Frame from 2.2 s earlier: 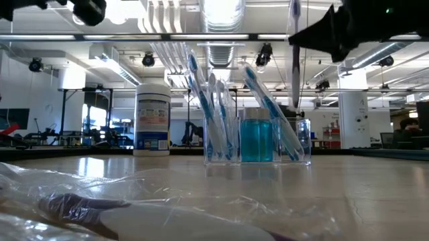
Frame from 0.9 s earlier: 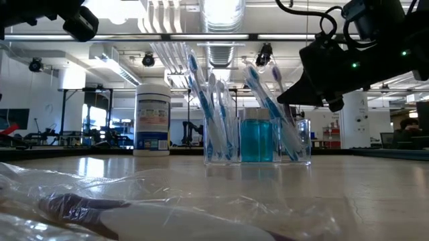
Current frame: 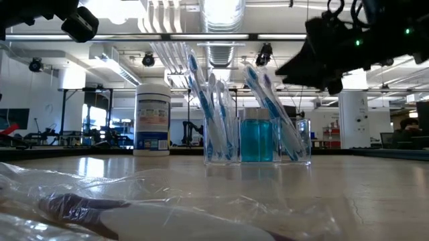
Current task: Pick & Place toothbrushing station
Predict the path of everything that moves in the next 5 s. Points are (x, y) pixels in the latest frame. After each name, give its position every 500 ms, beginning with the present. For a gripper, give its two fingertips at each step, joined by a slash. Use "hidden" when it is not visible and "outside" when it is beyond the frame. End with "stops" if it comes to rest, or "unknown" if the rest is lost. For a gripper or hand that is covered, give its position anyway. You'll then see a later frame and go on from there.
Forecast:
wrapped purple and white toothbrush: (127, 213) (127, 213) (127, 213) (127, 213) (127, 213) (139, 210) (150, 208) (167, 173) (196, 49) hidden (269, 7)
robot's left gripper: outside outside outside (79, 12)/(76, 10) (78, 12)/(76, 10) (78, 13)/(76, 11) (78, 20)/(76, 18) (78, 21)/(76, 19) (78, 22)/(76, 20) stops
robot's right gripper: (275, 76)/(281, 83) (251, 10)/(255, 28) outside (4, 56)/(94, 103) (7, 109)/(101, 137) (26, 195)/(112, 192) (65, 225)/(122, 214) (110, 212)/(113, 211) (150, 35)/(151, 36) outside outside

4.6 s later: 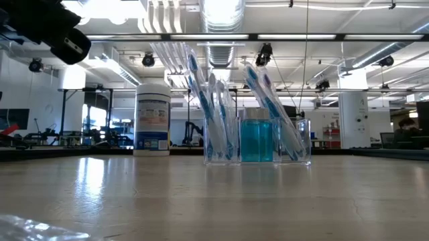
wrapped purple and white toothbrush: hidden (269, 7) (276, 38) (281, 69) (278, 99) (277, 111) stops
robot's left gripper: (78, 25)/(76, 23) (83, 26)/(81, 24) (90, 29)/(88, 28) (90, 27)/(88, 26) (91, 22)/(89, 21) (91, 23)/(89, 22) (91, 22)/(89, 21) (91, 22)/(89, 21) (90, 27)/(88, 26) (96, 40)/(95, 38) (98, 46)/(97, 45)
robot's right gripper: outside outside (277, 31)/(277, 31) (271, 65)/(271, 65) (268, 95)/(268, 96) (273, 105)/(273, 105) (275, 110)/(277, 111) (276, 92)/(280, 97) (286, 38)/(286, 47) (267, 25)/(267, 27) outside

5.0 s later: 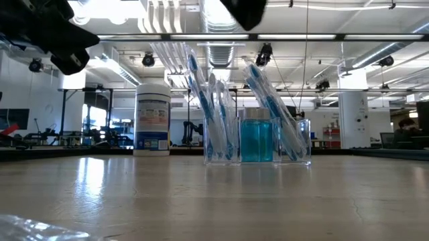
wrapped orange and white toothbrush: (30, 232) (30, 232) (30, 232) (29, 231) (83, 203) (95, 185) (111, 160) hidden hidden hidden (237, 13)
robot's left gripper: (98, 46)/(97, 45) (97, 46)/(96, 45) (94, 48)/(93, 47) (94, 48)/(94, 47) (94, 50)/(93, 49) (94, 50)/(93, 49) (94, 49)/(93, 48) (94, 50)/(93, 49) (94, 50)/(94, 49) (118, 35)/(118, 34) (153, 12)/(153, 11)
robot's right gripper: outside outside outside/(36, 135) outside/(69, 220) (56, 234)/(120, 213) (135, 206)/(145, 191) (154, 176)/(153, 176) outside outside (255, 2)/(254, 3) (239, 12)/(238, 13)

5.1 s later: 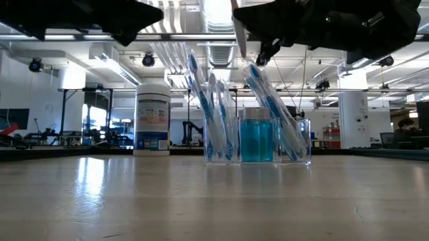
wrapped orange and white toothbrush: (237, 13) (233, 13) (229, 13) (227, 13) (227, 12) (210, 7) (160, 9) (109, 11) (89, 25) (88, 38) (85, 36)
robot's left gripper: (162, 10)/(161, 8) (203, 2)/outside outside outside outside outside outside outside (95, 21)/(93, 20) (92, 39)/(90, 38) (86, 29)/(84, 27)
robot's right gripper: (234, 14)/(234, 15) (226, 17)/(226, 18) (226, 21)/(226, 22) (226, 21)/(226, 21) (225, 20)/(225, 21) (226, 22)/(225, 28) (237, 22)/(235, 29) (281, 5)/(281, 5) (317, 19)/(317, 19) (317, 32)/(317, 32) (328, 31)/(328, 31)

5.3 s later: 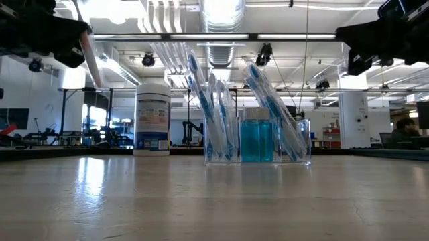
wrapped orange and white toothbrush: (84, 35) (84, 35) (79, 19) (120, 29) (171, 46) (213, 63) (217, 79) (220, 94) (217, 105) (206, 108) (206, 110)
robot's left gripper: (86, 29)/(84, 28) (86, 29)/(84, 28) (82, 21)/(79, 20) (114, 18)/(112, 16) (184, 33)/(183, 32) (220, 46)/(220, 45) (223, 71)/(223, 70) (226, 93)/(227, 93) (227, 102)/(227, 101) (223, 90)/(224, 85) (206, 41)/(206, 35)
robot's right gripper: (336, 32)/(336, 32) (338, 37)/(338, 37) (338, 37)/(338, 37) (335, 40)/(335, 40) (335, 41)/(335, 41) (335, 44)/(335, 44) stops

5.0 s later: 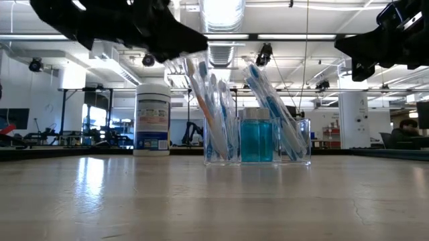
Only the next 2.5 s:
robot's left gripper: (206, 41)/(206, 35) (150, 24)/(145, 22) (110, 7)/(110, 7) outside (106, 13)/(106, 13) (97, 35)/(97, 35)

